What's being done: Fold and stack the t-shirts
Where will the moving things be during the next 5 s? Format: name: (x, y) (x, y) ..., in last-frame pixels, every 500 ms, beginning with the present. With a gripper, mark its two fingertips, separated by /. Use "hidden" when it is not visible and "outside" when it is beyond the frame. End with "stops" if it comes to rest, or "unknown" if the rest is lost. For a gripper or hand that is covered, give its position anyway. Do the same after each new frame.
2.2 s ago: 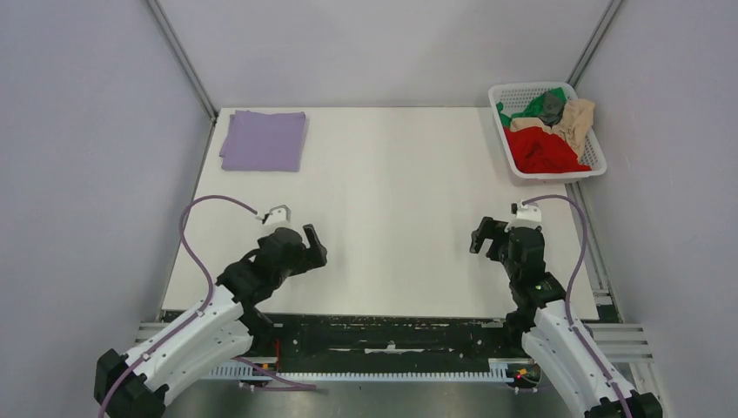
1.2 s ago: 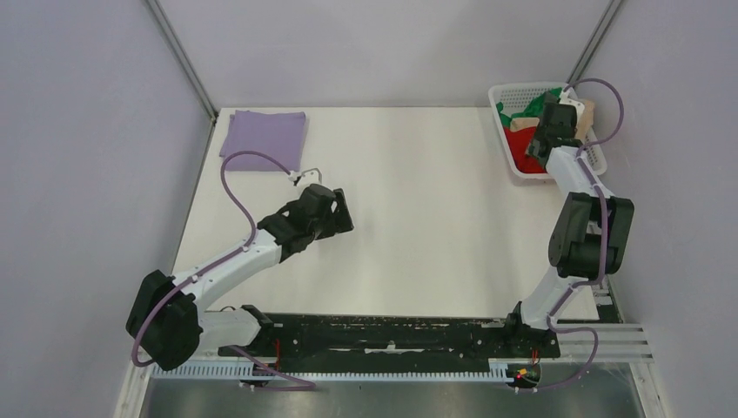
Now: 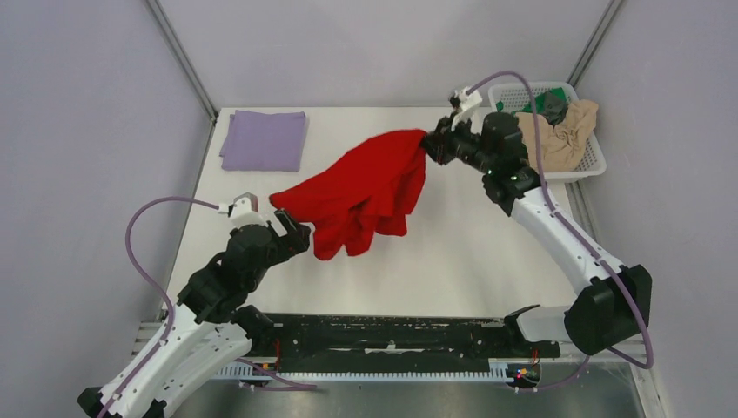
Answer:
red t-shirt: (362, 193) (386, 225) (387, 223) (387, 221) (388, 219) (387, 217) (380, 219) (370, 216) (363, 209) (357, 185) (361, 170)
robot's left gripper: (279, 239)/(308, 228) (302, 258)/(331, 247) (378, 277)/(409, 286) (388, 279)/(399, 284) (359, 247)/(359, 247) (296, 204)/(296, 204) (286, 198)/(286, 198) (285, 197)/(285, 197) (282, 196)/(282, 196) (249, 166)/(249, 166) (176, 147)/(176, 147)
robot's right gripper: (418, 138)/(422, 136) (461, 188)/(496, 188) (457, 205)/(491, 206) (463, 206)/(498, 208) (448, 218)/(479, 215) (437, 227)/(463, 223) (430, 230)/(451, 226) (410, 223)/(423, 221) (396, 206)/(396, 206) (432, 155)/(432, 155) (502, 116)/(503, 116)

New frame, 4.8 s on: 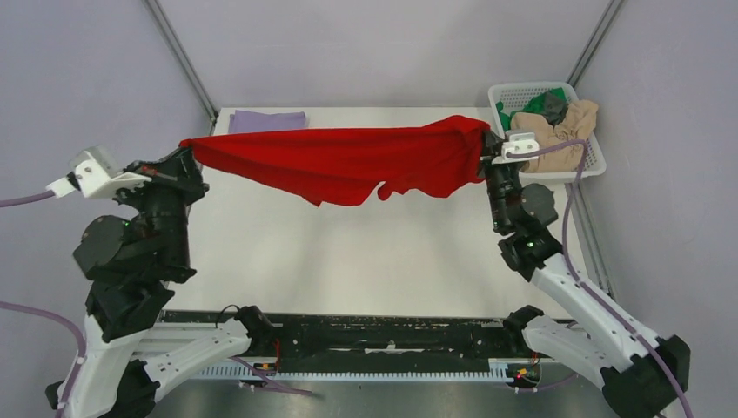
red t-shirt: (352, 158) (380, 194) (394, 212) (395, 215) (393, 213) (373, 205) (373, 184) (395, 219) (378, 249) (381, 241) (383, 236)
robot's left gripper: (189, 142)/(189, 142) (232, 156)/(232, 156) (295, 198)/(295, 198) (296, 214)/(296, 214) (296, 219)/(296, 219) (273, 176)/(273, 176) (156, 156)/(156, 156) (139, 161)/(139, 161) (260, 149)/(260, 149) (295, 170)/(297, 169) (289, 149)/(316, 137)
robot's right gripper: (487, 127)/(487, 127) (482, 134)/(482, 134) (446, 172)/(478, 164) (453, 266)/(480, 259) (449, 249)/(458, 247) (468, 179)/(468, 179) (561, 107)/(562, 107) (641, 87)/(642, 87) (489, 112)/(490, 112) (457, 140)/(458, 140) (443, 129)/(473, 130)

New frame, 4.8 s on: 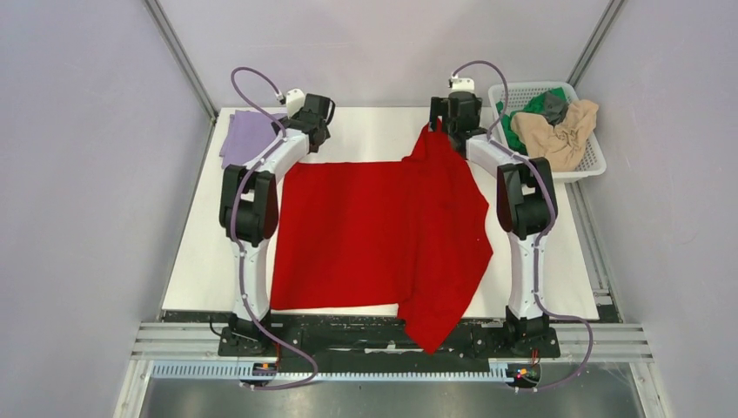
red t-shirt: (383, 236) (383, 236) (386, 237) (387, 238) (387, 239) (387, 239) (387, 238) (392, 219) (395, 201) stops
robot's left gripper: (287, 148)/(313, 136) (309, 169)/(337, 158) (315, 202)/(342, 191) (314, 200)/(341, 189) (308, 204)/(336, 193) (306, 205)/(334, 194) (308, 202)/(336, 192) (318, 201)/(346, 193) (322, 173)/(349, 165) (304, 203)/(335, 192) (277, 269)/(297, 254)
robot's right gripper: (438, 119)/(467, 119) (440, 164)/(469, 165) (458, 200)/(486, 206) (439, 167)/(468, 167) (408, 165)/(434, 163) (386, 127)/(410, 126) (437, 175)/(468, 172) (455, 198)/(486, 200) (449, 158)/(478, 159) (463, 154)/(497, 153) (469, 181)/(502, 185)

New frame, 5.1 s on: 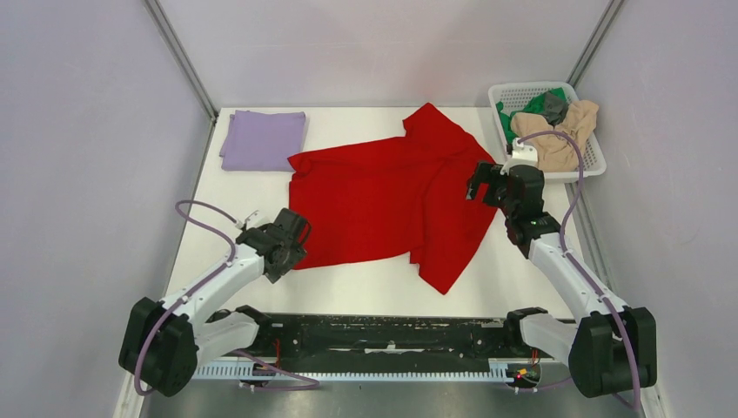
red t-shirt: (395, 199) (395, 199) (395, 199) (395, 199) (395, 198) (395, 203) (396, 219) (396, 226) (392, 221) (392, 208) (392, 203)
robot's left gripper: (279, 272)/(297, 257) (287, 267)/(296, 257) (295, 256)/(295, 256) (295, 252)/(295, 252) (295, 254)/(295, 254) (293, 257)/(293, 257) (281, 281)/(281, 281) (278, 285)/(278, 285) (292, 263)/(292, 263) (284, 238)/(284, 238) (280, 232)/(280, 232)
robot's right gripper: (469, 181)/(502, 184) (469, 183)/(502, 187) (469, 195)/(503, 198) (438, 272)/(462, 259) (438, 291)/(454, 279) (448, 286)/(449, 285) (481, 316)/(482, 316) (484, 319)/(484, 319) (461, 253)/(461, 253) (466, 205)/(467, 205) (463, 180)/(463, 180)

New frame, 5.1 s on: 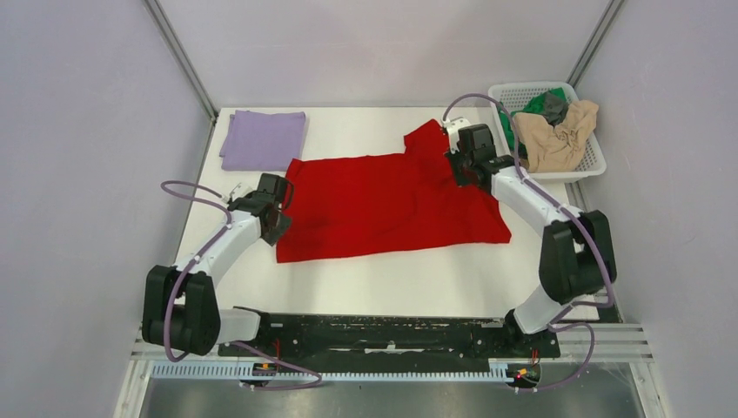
red t-shirt: (392, 202) (392, 202) (391, 201) (395, 223) (398, 240) stops
robot's left gripper: (275, 237)/(282, 229) (273, 227)/(295, 202) (302, 235)/(324, 214) (302, 257)/(324, 236) (286, 281)/(309, 259) (279, 205)/(304, 187) (290, 192)/(306, 182) (295, 193)/(300, 190) (296, 200)/(296, 200) (296, 198)/(296, 198) (296, 206)/(296, 206)
robot's right gripper: (460, 175)/(461, 174) (448, 178)/(480, 173) (443, 220)/(473, 219) (455, 257)/(486, 256) (454, 270)/(485, 270) (444, 187)/(477, 189) (437, 146)/(468, 146) (433, 144)/(462, 143) (434, 151)/(457, 150) (452, 161)/(453, 161) (461, 158)/(462, 158)

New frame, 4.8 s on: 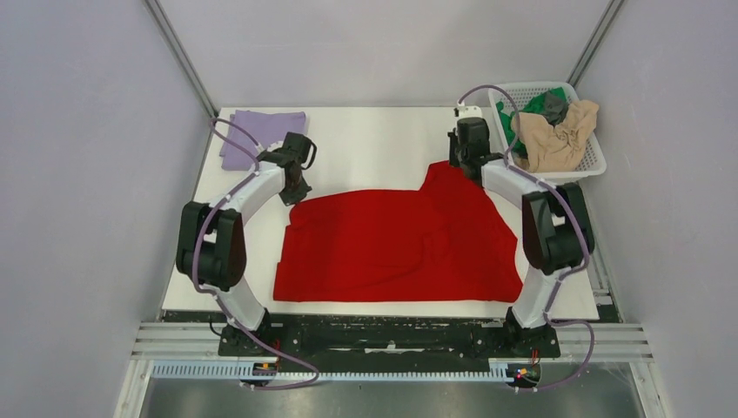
red t-shirt: (400, 241) (400, 252) (399, 260) (399, 262) (399, 262) (396, 256) (393, 233) (404, 208) stops
robot's left gripper: (296, 201)/(296, 201) (291, 216)/(291, 216) (288, 234)/(288, 234) (277, 257)/(291, 250) (294, 241)/(322, 225) (300, 246)/(327, 232) (319, 264)/(345, 249) (382, 271)/(410, 261) (367, 278)/(398, 274) (343, 283)/(375, 282) (345, 284)/(372, 285)
robot's right gripper: (457, 154)/(457, 154) (471, 185)/(471, 185) (479, 222)/(479, 222) (481, 250)/(492, 249) (449, 244)/(481, 239) (450, 244)/(479, 250) (436, 176)/(462, 185) (389, 124)/(411, 127) (377, 115)/(400, 112) (416, 192)/(446, 187) (424, 271)/(449, 258)

